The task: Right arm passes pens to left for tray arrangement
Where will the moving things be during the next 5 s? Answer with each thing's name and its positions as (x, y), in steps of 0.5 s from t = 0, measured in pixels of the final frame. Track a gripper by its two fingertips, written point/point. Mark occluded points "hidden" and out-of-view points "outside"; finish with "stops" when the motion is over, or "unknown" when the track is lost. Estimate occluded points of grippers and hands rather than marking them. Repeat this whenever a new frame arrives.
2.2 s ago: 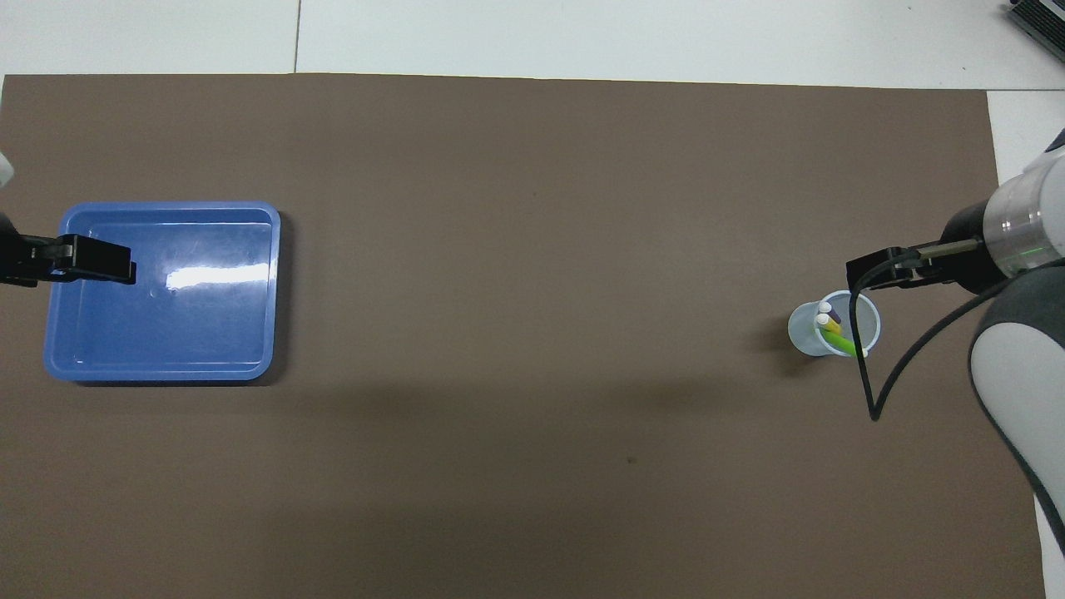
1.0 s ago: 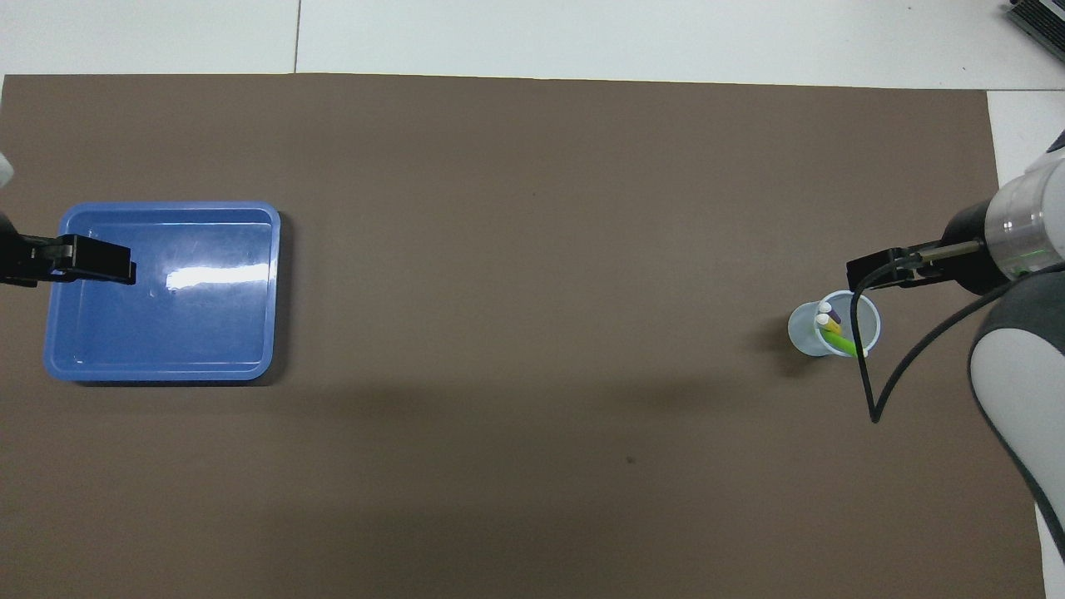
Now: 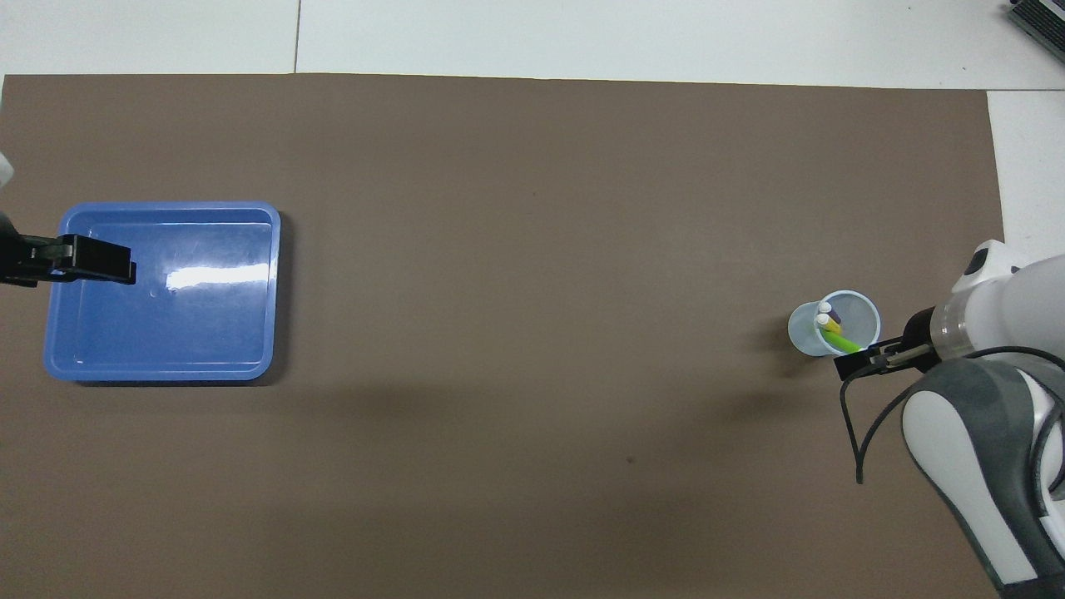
green pen: (840, 343) (840, 343) (840, 343) (840, 343) (840, 343) (840, 342) (840, 339) (846, 334) (844, 319) (790, 297) (681, 278)
robot's left gripper: (124, 272)/(31, 275) (122, 272)/(28, 275) (122, 272)/(28, 275) (122, 272)/(28, 275) (122, 272)/(28, 275) (121, 272)/(27, 275) (121, 271)/(27, 275) (121, 271)/(27, 275) (122, 270)/(28, 274) (204, 236)/(134, 267) (292, 213)/(243, 266)
robot's right gripper: (908, 350)/(843, 367) (900, 354)/(849, 368) (885, 353)/(846, 364) (881, 349)/(843, 360) (876, 349)/(845, 358) (870, 351)/(849, 357) (864, 353)/(853, 356) (873, 345)/(861, 348) (890, 330)/(877, 333) (825, 312)/(812, 312) (705, 295)/(692, 290)

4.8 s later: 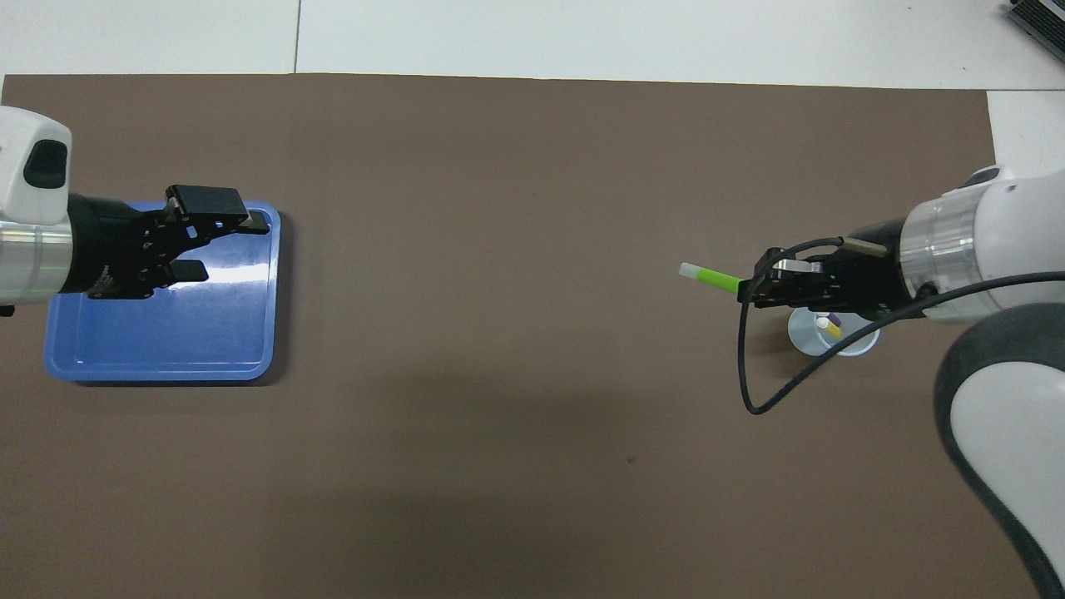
green pen: (722, 281) (607, 271) (549, 261) (526, 258) (520, 258) (522, 258) (522, 258) (522, 260) (524, 264) (530, 270) (542, 291)
robot's left gripper: (258, 223)/(202, 267) (342, 201)/(310, 267) (380, 178)/(376, 253) (448, 208)/(440, 276) (471, 214)/(473, 284) (506, 230)/(512, 295) (517, 239)/(522, 294) (518, 245)/(521, 276) (521, 248)/(522, 262) (534, 255)/(534, 268) (548, 275)/(546, 288)
robot's right gripper: (756, 298)/(743, 294) (631, 291)/(620, 284) (576, 290)/(567, 279) (534, 280)/(525, 270) (534, 279)/(526, 269) (536, 279)/(527, 268) (536, 279)/(528, 269) (537, 283)/(528, 273) (539, 284)/(530, 273) (549, 291)/(525, 263) (646, 285)/(593, 236)

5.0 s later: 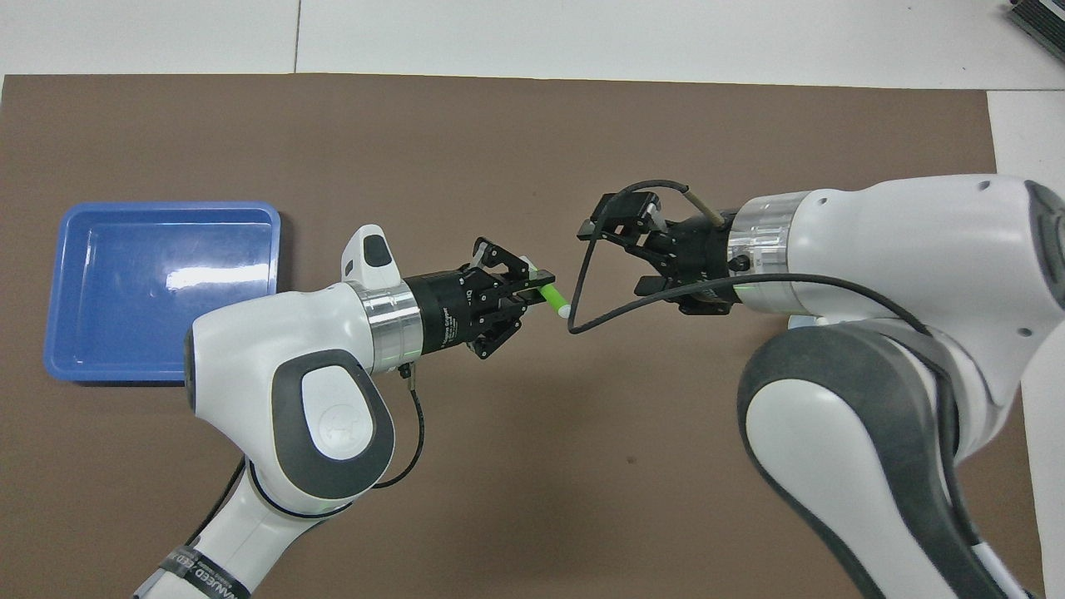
green pen: (546, 289) (496, 304) (382, 304) (268, 303) (210, 300) (196, 290) (210, 281) (219, 283) (228, 298) (236, 304) (236, 304)
yellow pen: hidden hidden hidden hidden hidden hidden hidden hidden (827, 331) (837, 336) (876, 338)
robot's left gripper: (547, 273)/(546, 286) (498, 288)/(491, 298) (391, 297)/(381, 304) (267, 299)/(256, 301) (209, 302)/(197, 301) (204, 287)/(192, 287) (217, 280)/(206, 279) (227, 281)/(216, 280) (234, 295)/(223, 294) (242, 303)/(231, 302) (256, 304)/(218, 302)
robot's right gripper: (636, 285)/(584, 234) (760, 301)/(690, 293) (839, 329)/(776, 337) (838, 340)/(791, 345) (845, 332)/(798, 338) (832, 326)/(792, 331) (841, 323)/(807, 328) (836, 324)/(813, 327) (836, 322)/(821, 324) (858, 329)/(844, 332) (912, 326)/(896, 331)

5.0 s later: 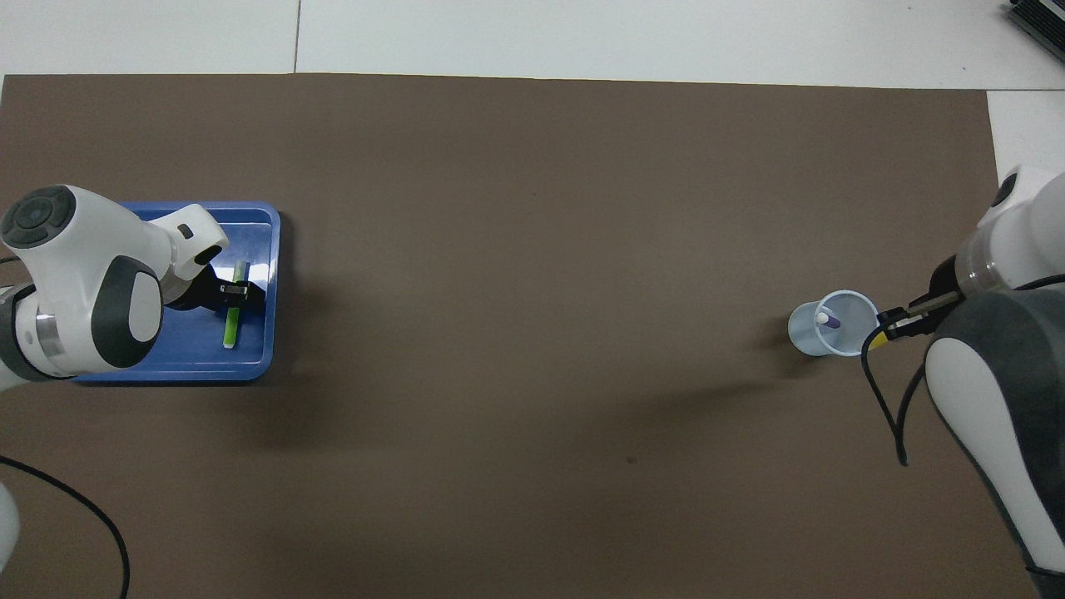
yellow pen: (879, 338) (845, 323) (749, 318) (656, 314) (598, 306) (565, 282) (539, 272) (527, 271) stops
robot's left gripper: (257, 304)/(216, 302) (258, 279)/(206, 282) (265, 243)/(215, 261) (289, 205)/(249, 246) (322, 184)/(296, 243) (375, 150)/(370, 223) (400, 145)/(415, 219) (454, 171)/(475, 244) (480, 208)/(510, 275) (501, 226)/(519, 281) (514, 234)/(530, 289)
robot's right gripper: (914, 326)/(898, 331) (878, 313)/(862, 319) (779, 314)/(763, 314) (689, 314)/(675, 309) (622, 318)/(609, 311) (594, 295)/(584, 285) (572, 283)/(564, 272) (558, 288)/(551, 277) stops

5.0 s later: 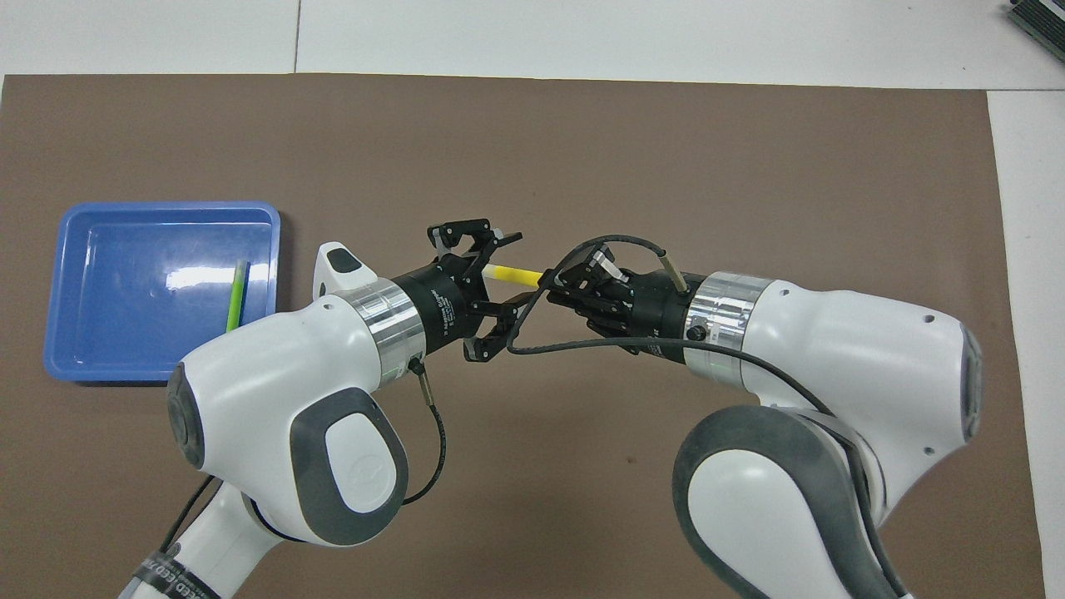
yellow pen: (529, 278) (529, 275) (529, 275) (522, 281) (493, 287) (410, 302) (312, 321) (232, 333) (176, 334) (160, 324) (175, 312)
robot's left gripper: (515, 234)/(530, 288) (526, 258)/(530, 274) (526, 260)/(529, 276) (529, 268)/(532, 283) (506, 270)/(507, 285) (426, 289)/(421, 303) (323, 317)/(313, 325) (238, 330)/(226, 333) (186, 335)/(174, 336) (165, 324)/(153, 324) (183, 311)/(172, 311)
robot's right gripper: (552, 293)/(545, 282) (555, 287)/(548, 276) (555, 288)/(548, 276) (573, 300)/(550, 267) (710, 312)/(649, 289) (808, 296)/(738, 306) (835, 307)/(787, 321) (848, 305)/(802, 317) (838, 308)/(793, 320) (844, 312)/(805, 321) (851, 314)/(814, 322)

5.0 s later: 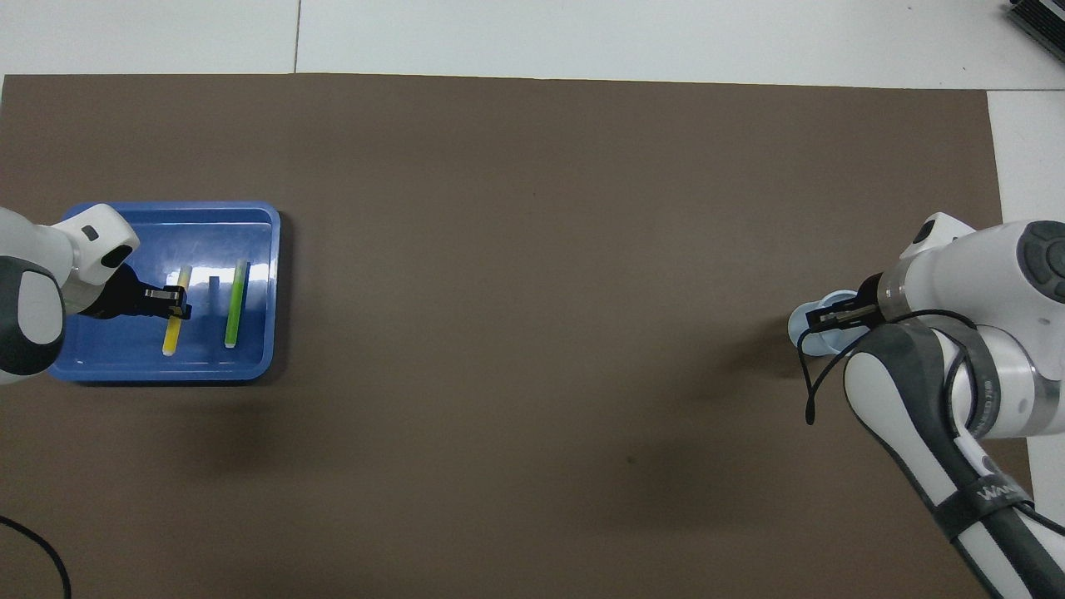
purple pen: (832, 321) (832, 321) (832, 321) (832, 321) (832, 321) (832, 321) (827, 324) (837, 328) (854, 324) (847, 316) (802, 316)
robot's left gripper: (184, 310)/(173, 310) (192, 304)/(181, 304) (189, 303)/(177, 302) (202, 298)/(158, 299) (195, 282)/(150, 285) (198, 268)/(147, 279) (217, 245)/(166, 266) (234, 236)/(185, 268) (250, 221)/(208, 265) (272, 209)/(237, 261) (288, 202)/(257, 259)
robot's right gripper: (850, 314)/(814, 322) (847, 314)/(816, 322) (847, 313)/(816, 321) (846, 304)/(814, 311) (840, 305)/(813, 311) (836, 306)/(816, 311) (838, 303)/(826, 306) (854, 302)/(842, 305) (880, 300)/(867, 304) (881, 281)/(867, 287) (800, 291)/(785, 294)

